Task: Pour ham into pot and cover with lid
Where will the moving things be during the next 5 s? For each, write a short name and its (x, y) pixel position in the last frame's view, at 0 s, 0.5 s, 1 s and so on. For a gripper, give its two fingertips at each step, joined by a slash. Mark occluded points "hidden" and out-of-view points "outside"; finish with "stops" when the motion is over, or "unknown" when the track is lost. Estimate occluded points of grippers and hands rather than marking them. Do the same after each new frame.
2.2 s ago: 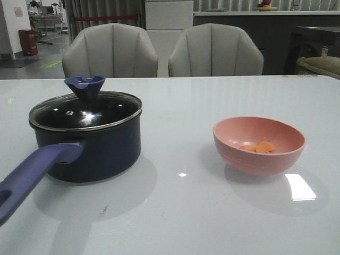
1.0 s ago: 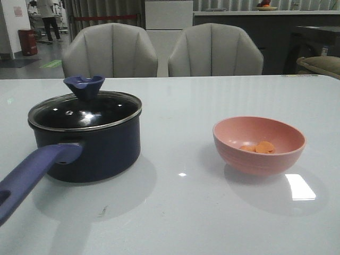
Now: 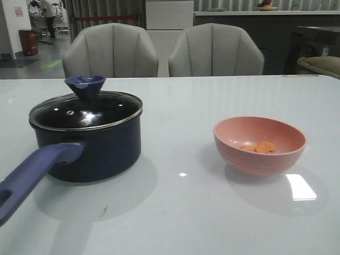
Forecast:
glass lid with blue knob: (86, 108) (86, 108) (86, 108) (86, 108) (82, 100) (75, 88) (33, 73) hidden hidden hidden (2, 156)
robot's left gripper: outside outside (60, 53)/(101, 44) (108, 92)/(146, 92) (121, 121)/(155, 121) (124, 113)/(152, 112) (67, 75)/(97, 77) outside outside outside outside

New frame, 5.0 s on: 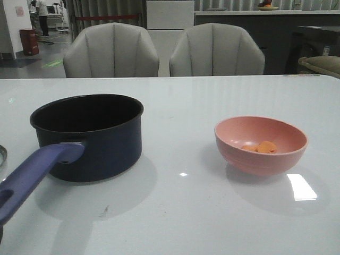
pink bowl: (260, 145) (260, 145) (260, 145) (260, 145) (260, 145) (261, 145) (253, 133) (228, 103) (129, 16) (92, 50) (86, 80)
orange ham slices: (259, 149) (259, 149) (259, 149) (259, 149) (259, 149) (260, 149) (252, 138) (229, 111) (127, 40) (104, 79) (102, 117)
robot's left gripper: outside/(1, 156) outside outside stops
robot's right gripper: outside outside outside outside outside (321, 84)/outside (292, 123)/(304, 124) (257, 77)/(267, 77) outside outside (100, 18)/(104, 6)

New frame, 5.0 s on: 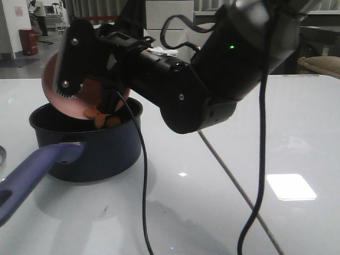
pink bowl: (86, 81) (85, 75) (79, 31) (188, 45) (264, 104) (262, 146) stops
robot's right gripper: (101, 16)/(105, 4) (106, 16)/(112, 5) outside (225, 1)/(235, 1) (289, 80)/(298, 80) (281, 115)/(297, 115) (291, 19)/(316, 21) outside outside stops

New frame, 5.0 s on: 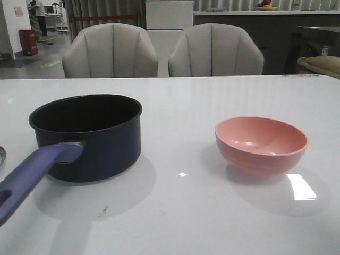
glass lid with blue knob: (2, 156) (2, 156) (2, 156) (2, 156) (2, 156) (2, 156) (2, 140) (2, 104) (53, 87) (85, 98) (85, 106)
robot's left gripper: outside outside outside outside outside outside/(6, 191) outside/(1, 187) outside/(7, 150) (76, 84)/(102, 84) (125, 111)/(150, 114) (122, 115)/(147, 119)

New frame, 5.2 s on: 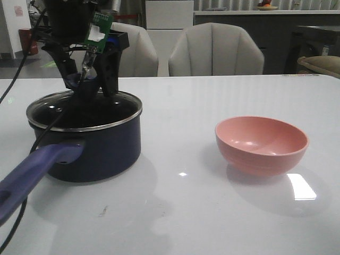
robot's left gripper: (123, 117)/(147, 121) (124, 111)/(154, 116) (125, 70)/(157, 71) (79, 40)/(118, 39) (3, 60)/(47, 60) outside outside outside outside stops

